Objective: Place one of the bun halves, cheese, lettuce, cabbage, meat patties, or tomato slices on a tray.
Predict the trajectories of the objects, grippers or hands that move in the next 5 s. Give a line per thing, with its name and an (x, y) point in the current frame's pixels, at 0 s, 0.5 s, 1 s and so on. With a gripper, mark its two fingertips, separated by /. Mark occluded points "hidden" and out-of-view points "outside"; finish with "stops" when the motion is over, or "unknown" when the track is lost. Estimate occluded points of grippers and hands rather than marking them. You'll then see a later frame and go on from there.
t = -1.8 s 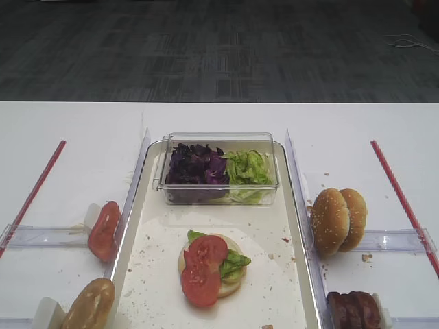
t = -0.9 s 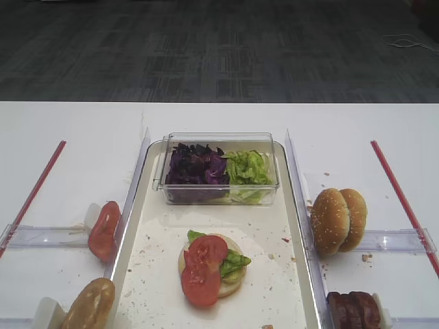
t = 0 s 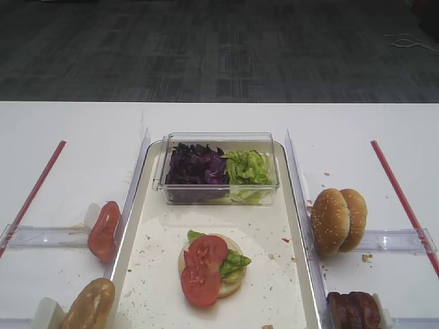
robot's right gripper: outside outside outside outside outside (438, 303)/outside (383, 313)/(426, 306) (316, 309)/(359, 300) (310, 308)/(353, 301) (307, 312)/(346, 307) (311, 323)/(348, 317)

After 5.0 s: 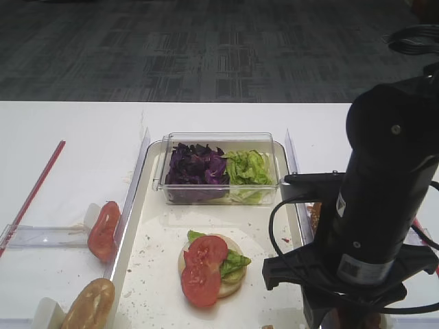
round meat patty slice: (338, 314) (338, 314) (338, 314) (339, 314) (339, 315) (340, 315) (341, 314) (342, 314) (338, 310) (328, 293) (329, 289)
robot's right gripper: (311, 323)/(348, 317) (310, 317)/(346, 312) (309, 319)/(345, 314) (319, 319)/(346, 314) (331, 317)/(344, 314) (333, 316)/(344, 314) (333, 314)/(344, 311) (337, 313)/(348, 311) (333, 310)/(345, 308) (326, 288)/(337, 286) (326, 285)/(338, 283)

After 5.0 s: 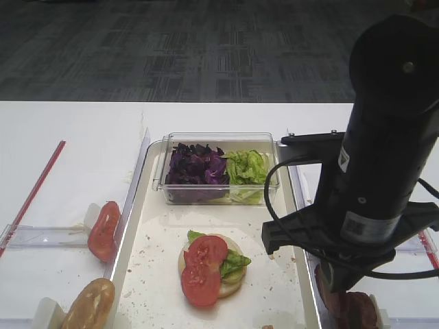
round meat patty slice: (329, 289) (298, 270) (268, 253) (246, 231) (231, 219) (215, 222) (200, 226) (203, 237) (206, 247) (209, 252) (212, 257)
robot's right gripper: (326, 285)/(338, 283) (308, 266)/(318, 263) (269, 247)/(278, 244) (247, 225)/(256, 224) (229, 202)/(236, 204) (225, 210)/(231, 214) (213, 217)/(218, 222) (211, 227)/(216, 232) (215, 236)/(220, 242) (219, 244)/(225, 249) (222, 250)/(227, 255)

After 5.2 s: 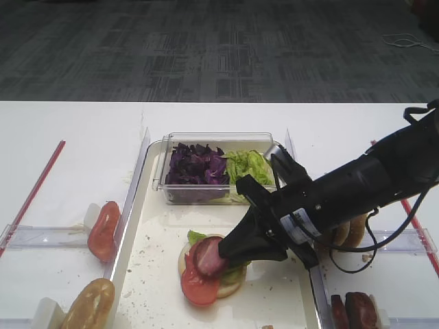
robot's right gripper: (222, 250)/(228, 255) (222, 250)/(228, 255) (215, 244)/(234, 261) (213, 239)/(235, 260) (214, 233)/(237, 253) (220, 217)/(246, 231) (236, 196)/(268, 206) (274, 162)/(309, 159) (316, 141)/(350, 128) (331, 137)/(369, 124) (395, 126)/(438, 120)

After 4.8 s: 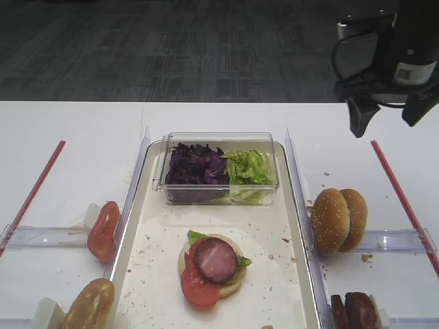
robot's right gripper: (361, 131)/(401, 122) (418, 124)/outside (417, 122)/outside outside outside outside outside outside outside stops

